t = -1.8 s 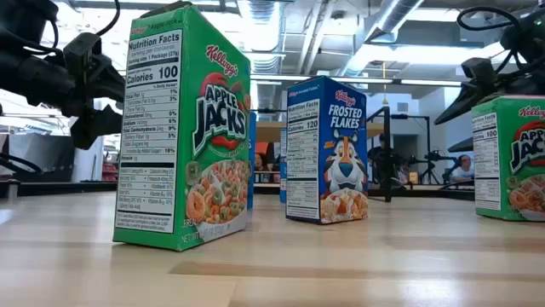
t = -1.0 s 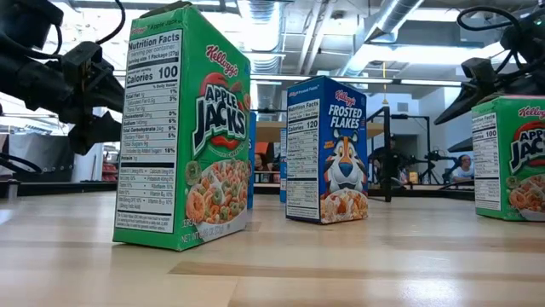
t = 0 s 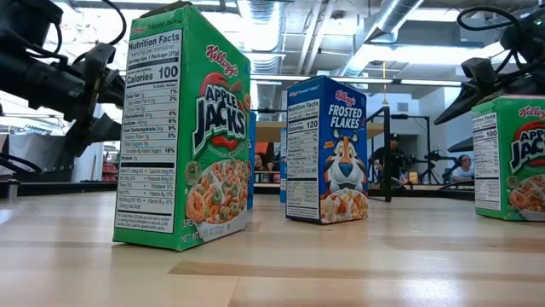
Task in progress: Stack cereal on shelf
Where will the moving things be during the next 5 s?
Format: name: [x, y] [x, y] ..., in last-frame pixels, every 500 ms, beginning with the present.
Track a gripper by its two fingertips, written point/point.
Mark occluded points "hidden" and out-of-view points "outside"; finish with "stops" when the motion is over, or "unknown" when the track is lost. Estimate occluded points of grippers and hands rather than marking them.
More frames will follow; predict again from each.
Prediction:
robot's left gripper: [144, 135]/[151, 116] outside outside outside outside outside outside outside outside outside outside
robot's right gripper: [437, 134]/[453, 164] [437, 135]/[453, 164] [430, 47]/[425, 84] outside outside/[477, 35] outside outside outside outside outside outside

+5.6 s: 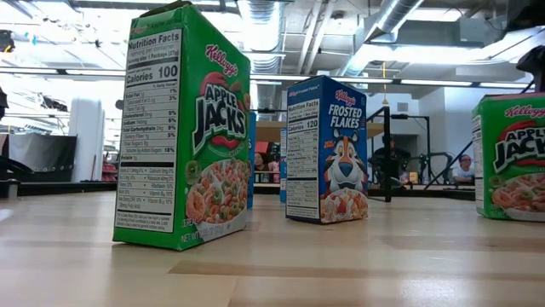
green Apple Jacks cereal box: [520, 158] [516, 157] [513, 157] [513, 157] [512, 156] [465, 121] [409, 81] [392, 77] [368, 84] [350, 84] [337, 78]
robot's left gripper: outside outside outside outside outside outside outside outside outside [340, 30]/[331, 11] [345, 47]/[336, 35]
robot's right gripper: outside outside outside/[538, 137] outside/[543, 135] outside [493, 85]/[487, 98] [427, 48]/[426, 60] [414, 54]/[413, 65] [389, 63]/[389, 72] [361, 55]/[363, 64] [357, 57]/[358, 66]

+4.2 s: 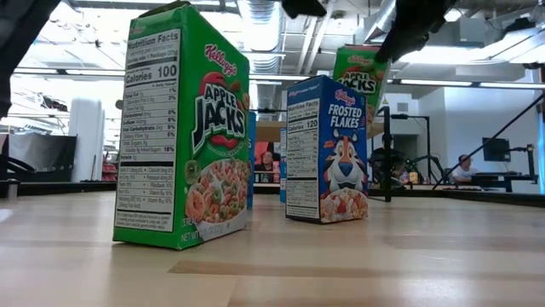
green Apple Jacks cereal box: [358, 87] [345, 82] [336, 78] [334, 76] [334, 76] [332, 77] [325, 77] [333, 71] [333, 67] [341, 90] [336, 100]
robot's left gripper: [331, 15]/outside [344, 33]/[334, 17] [344, 50]/[335, 37] [341, 58]/[335, 50] [342, 56]/[336, 50] [339, 58]/[335, 54] [333, 58]/[334, 51] [334, 49]/[336, 43] [325, 47]/[329, 42] [335, 75]/[338, 69] [330, 83]/[333, 79]
robot's right gripper: [375, 68]/[376, 76] [360, 56]/[361, 66] [356, 56]/[357, 65] [355, 56]/[356, 64] [355, 56]/[356, 65] [354, 54]/[356, 65] outside/[380, 17] outside outside outside outside

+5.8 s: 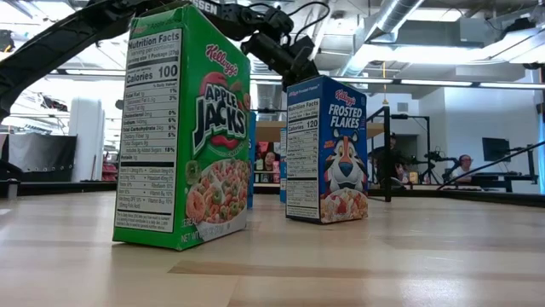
robot's left gripper: [324, 94]/[328, 90] [316, 99]/[325, 94] [296, 80]/[305, 71] [212, 2]/outside [173, 29]/[193, 17] [146, 74]/[174, 59] [156, 100]/[173, 68] [168, 122]/[188, 106] [164, 129]/[185, 120] [161, 131]/[176, 125] [162, 131]/[175, 126]
robot's right gripper: outside outside outside outside/[435, 4] stops

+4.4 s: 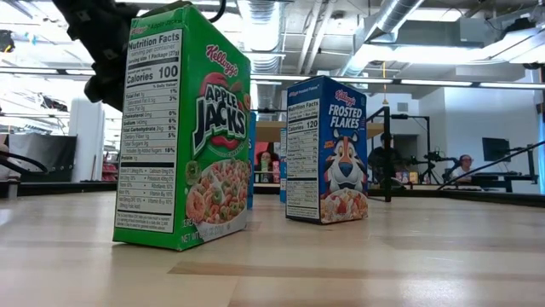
green Apple Jacks cereal box: hidden hidden hidden hidden [237, 50] [286, 58] [310, 74] [329, 89] [330, 97] stops
robot's left gripper: [162, 131]/[178, 124] [161, 132]/[175, 126] [166, 129]/[178, 123] [177, 87]/[189, 78] [227, 22]/[236, 12] [281, 45]/[287, 36] [315, 60]/[319, 53] [320, 80]/[323, 75] [320, 86]/[323, 82] [316, 89]/[323, 85] [303, 77]/[313, 71]

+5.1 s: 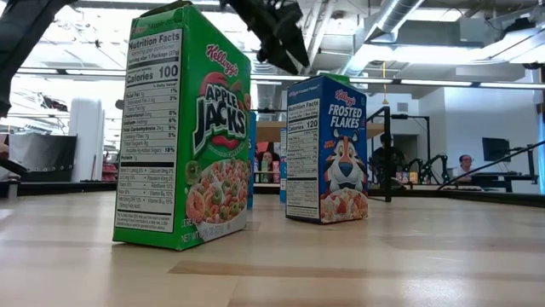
green Apple Jacks cereal box: [183, 130] [183, 130] [183, 130] [183, 130] [183, 130] [183, 130] [183, 130] [183, 130] [183, 130] [182, 132] [183, 116]
robot's left gripper: [300, 72]/[309, 65] [330, 63]/[333, 59] [331, 88]/[331, 88] [324, 90]/[324, 90] [251, 25]/[252, 6] [198, 3]/outside [177, 19]/outside [167, 68]/[229, 24] [154, 105]/[232, 58] [119, 137]/[193, 102] [143, 132]/[183, 113]
robot's right gripper: outside/[433, 2] outside/[432, 2] outside/[434, 4] outside/[434, 4] outside/[433, 4] outside/[433, 3] outside/[433, 3] outside/[436, 9] outside/[438, 13] stops

